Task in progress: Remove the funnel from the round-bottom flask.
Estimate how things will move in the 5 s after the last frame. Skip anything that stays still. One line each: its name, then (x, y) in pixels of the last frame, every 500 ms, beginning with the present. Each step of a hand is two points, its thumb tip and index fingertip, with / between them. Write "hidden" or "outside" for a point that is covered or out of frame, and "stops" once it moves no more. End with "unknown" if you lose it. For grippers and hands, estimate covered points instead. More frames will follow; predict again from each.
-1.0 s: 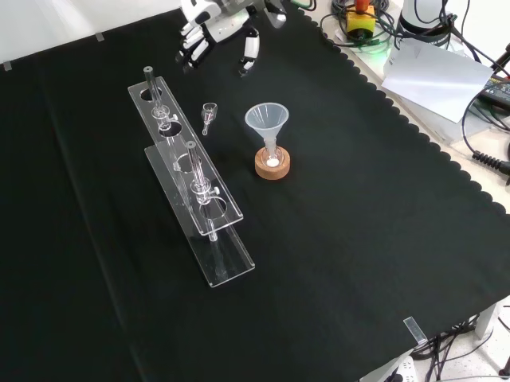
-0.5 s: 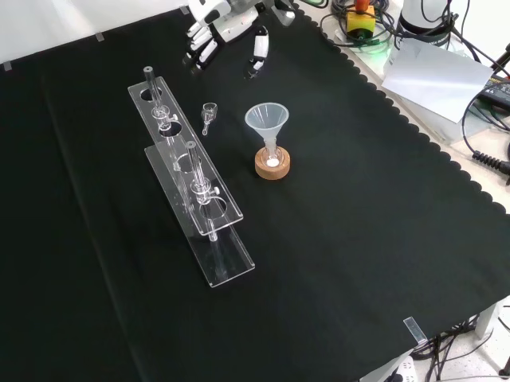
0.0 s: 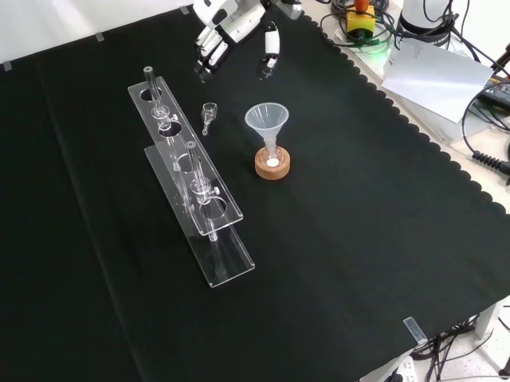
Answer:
white five-fingered robot hand: (262, 77)/(205, 80) (275, 83)/(217, 91) (286, 92)/(229, 103) (286, 95)/(227, 105) (290, 99)/(230, 111) (300, 109)/(242, 124) (304, 118)/(248, 135) (303, 121)/(247, 138) (300, 119)/(243, 134) (297, 121)/(239, 137) (298, 124)/(242, 140)

